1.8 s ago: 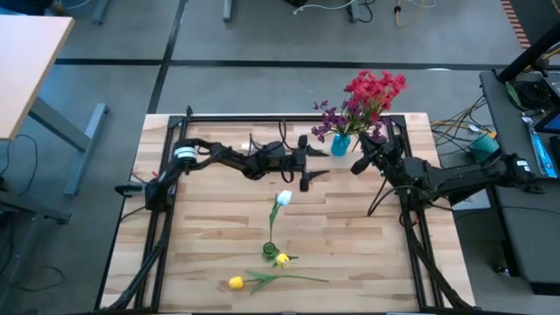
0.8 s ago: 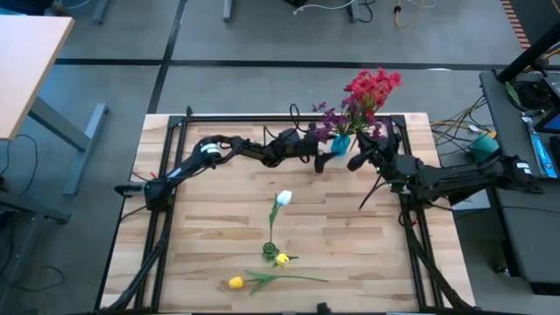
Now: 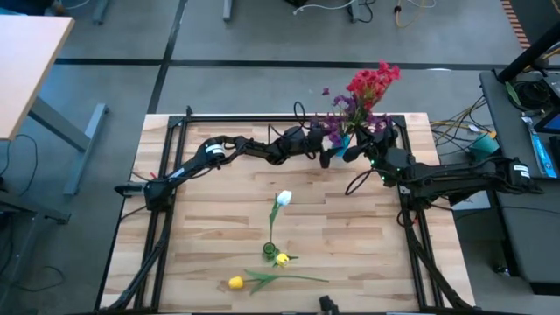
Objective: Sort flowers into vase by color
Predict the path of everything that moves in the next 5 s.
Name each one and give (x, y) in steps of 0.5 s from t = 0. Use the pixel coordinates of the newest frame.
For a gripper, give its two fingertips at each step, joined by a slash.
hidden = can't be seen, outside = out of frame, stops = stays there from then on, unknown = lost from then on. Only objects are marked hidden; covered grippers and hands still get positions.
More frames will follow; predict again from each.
red flower bunch: (370, 89) (368, 89) (367, 89) (369, 87) (368, 86) (365, 87) (361, 89) (356, 93) (355, 98) (362, 103) (361, 107)

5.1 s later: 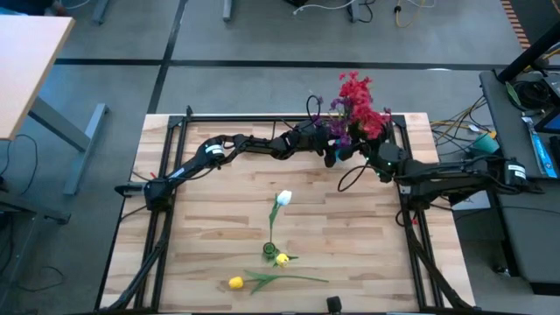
robot's right gripper: (349, 125)/(351, 124) (345, 127)/(356, 122) (351, 124)/(359, 120) (347, 127)/(347, 127) (346, 128)/(348, 127) (344, 130)/(353, 125) (350, 132)/(361, 127) (350, 132)/(362, 126) (352, 129)/(353, 129) (352, 130)/(357, 128) (353, 134)/(363, 129)

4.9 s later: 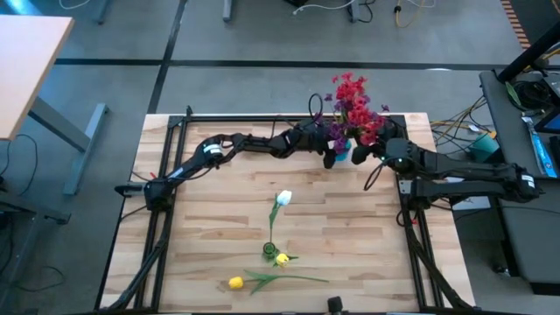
white tulip: (270, 149) (270, 149) (270, 149) (270, 149) (270, 149) (270, 149) (270, 149) (266, 148) (254, 145) (238, 129) (266, 150)
robot's left gripper: (346, 138)/(349, 148) (344, 135)/(347, 146) (330, 140)/(333, 152) (300, 148)/(302, 159) (267, 138)/(264, 149) (273, 132)/(271, 142) (272, 146)/(271, 155) (269, 150)/(268, 152) (253, 147)/(253, 147) (239, 126)/(239, 126) (271, 149)/(271, 149)
robot's right gripper: (354, 132)/(363, 128) (353, 140)/(364, 134) (352, 150)/(361, 144) (351, 153)/(359, 147) (347, 167)/(353, 160) (348, 183)/(352, 177) (347, 184)/(352, 178) (347, 188)/(351, 181) (345, 199)/(345, 189) (326, 188)/(326, 175) (302, 172)/(306, 152)

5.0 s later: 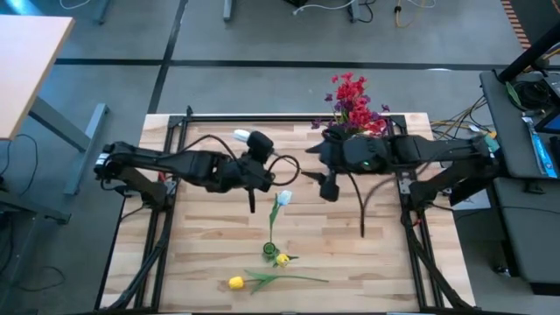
white tulip: (266, 150) (281, 153) (290, 155) (295, 154) (308, 176) (323, 203) (338, 231) (339, 239) (339, 247) (345, 243) (347, 237)
robot's left gripper: (271, 149)/(271, 149) (284, 152)/(284, 152) (290, 149)/(290, 149) (292, 147)/(290, 149) (269, 136)/(271, 153) (270, 167)/(274, 188) (313, 210)/(314, 233) (337, 234)/(336, 253) (334, 237)/(334, 237) (331, 232)/(331, 232) (329, 228)/(329, 229)
robot's right gripper: (302, 172)/(306, 152) (296, 161)/(299, 145) (293, 163)/(295, 150) (292, 157)/(293, 157) (305, 165)/(305, 165) (321, 196)/(321, 196) (327, 229)/(327, 229) (321, 246)/(321, 246) (322, 244)/(322, 242) (326, 238)/(323, 225) (328, 236)/(328, 235)

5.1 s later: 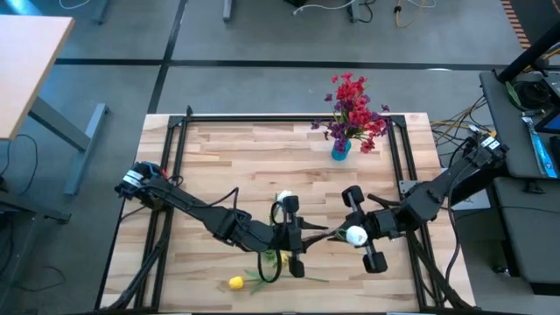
white tulip: (347, 236) (329, 232) (305, 233) (293, 230) (285, 228) (281, 225) (289, 228) (295, 231) stops
robot's left gripper: (328, 228)/(329, 232) (295, 215)/(296, 236) (239, 204)/(243, 220) (225, 225)/(230, 241) (230, 244)/(234, 259) (228, 240)/(233, 254) (228, 239)/(233, 253) (230, 238)/(235, 252) (249, 246)/(252, 261) (274, 234)/(275, 245) (284, 236)/(284, 248)
robot's right gripper: (329, 237)/(329, 236) (317, 239)/(317, 238) (292, 234)/(292, 233) (278, 232)/(278, 231) (271, 230)/(271, 230) (270, 228)/(270, 228) (269, 232)/(269, 221) (274, 236)/(274, 215) (278, 239)/(278, 219) stops

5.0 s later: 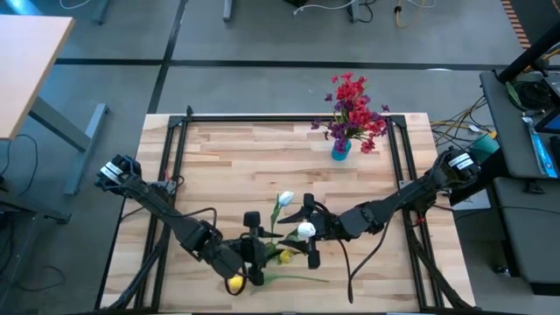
white tulip: (297, 235) (297, 234) (297, 234) (293, 238) (285, 238) (280, 234) (275, 229) (269, 229) (271, 222) stops
robot's left gripper: (284, 236)/(284, 248) (283, 233)/(284, 244) (285, 237)/(285, 238) (283, 239)/(283, 239) (275, 240)/(275, 240) (273, 240)/(273, 240) (270, 235)/(270, 235) (267, 237)/(267, 237) (264, 235)/(267, 245) (251, 245)/(252, 259) (233, 259)/(232, 273)
robot's right gripper: (279, 240)/(278, 222) (278, 238)/(278, 218) (278, 238)/(278, 219) (283, 243)/(282, 219) (287, 247)/(286, 223) (293, 248)/(293, 226) (296, 249)/(296, 229) (301, 253)/(302, 235) (310, 266)/(312, 248) (306, 279)/(309, 258) (290, 288)/(292, 271)

